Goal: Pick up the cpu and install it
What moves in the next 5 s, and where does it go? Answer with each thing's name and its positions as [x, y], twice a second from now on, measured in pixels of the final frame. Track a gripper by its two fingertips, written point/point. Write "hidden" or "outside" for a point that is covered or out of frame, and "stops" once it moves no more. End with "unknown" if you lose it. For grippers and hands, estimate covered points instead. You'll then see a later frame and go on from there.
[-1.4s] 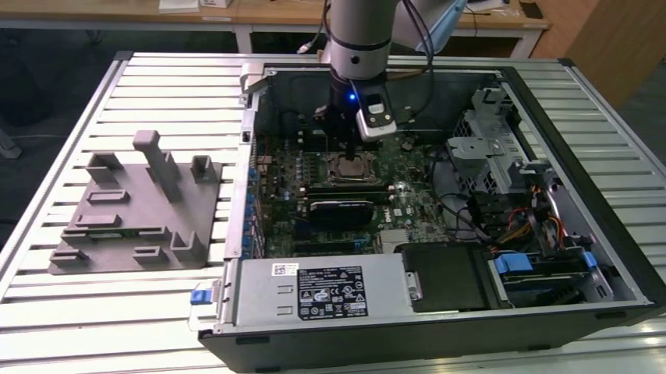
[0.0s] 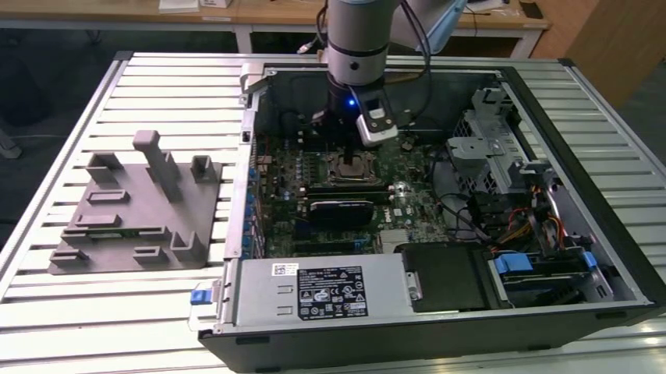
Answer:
gripper: [348, 169]/[348, 169] [347, 170]/[346, 170] [344, 173]/[343, 173] [342, 174]/[342, 174] [341, 175]/[341, 175] [338, 175]/[338, 175] stops

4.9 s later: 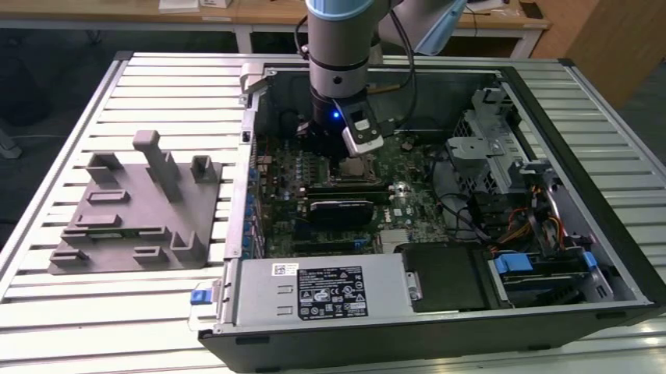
gripper: [335, 177]/[335, 177] [336, 177]/[335, 177] [336, 175]/[335, 175] [336, 172]/[336, 172] [336, 169]/[336, 169] [337, 168]/[336, 168] [340, 168]/[339, 167] [347, 167]/[347, 167] [354, 167]/[353, 167] [354, 164]/[354, 164] [355, 160]/[354, 160]

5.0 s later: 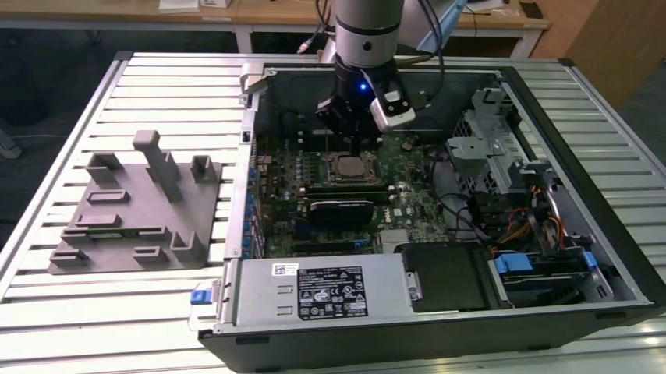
gripper: [355, 160]/[354, 160] [355, 160]/[354, 160] [355, 160]/[354, 160] [355, 159]/[355, 159] [355, 157]/[355, 157] [355, 157]/[355, 157] [353, 157]/[352, 157] [346, 157]/[346, 157] [341, 157]/[341, 157] [336, 158]/[336, 158] [332, 158]/[332, 158]

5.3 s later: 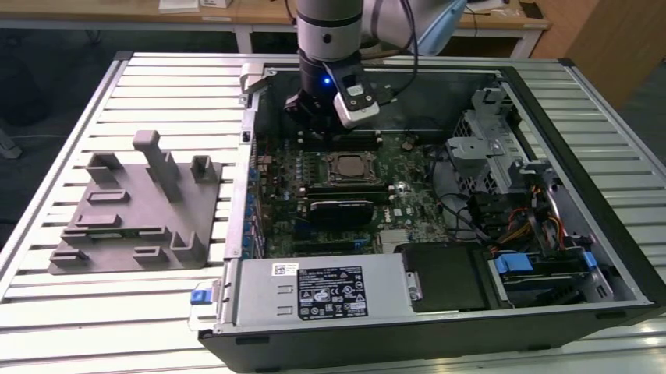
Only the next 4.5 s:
gripper: [329, 158]/[329, 158] [323, 158]/[323, 158] [320, 153]/[320, 153] [318, 145]/[318, 145] [317, 140]/[317, 140] [317, 138]/[317, 138] [317, 136]/[316, 136] stops

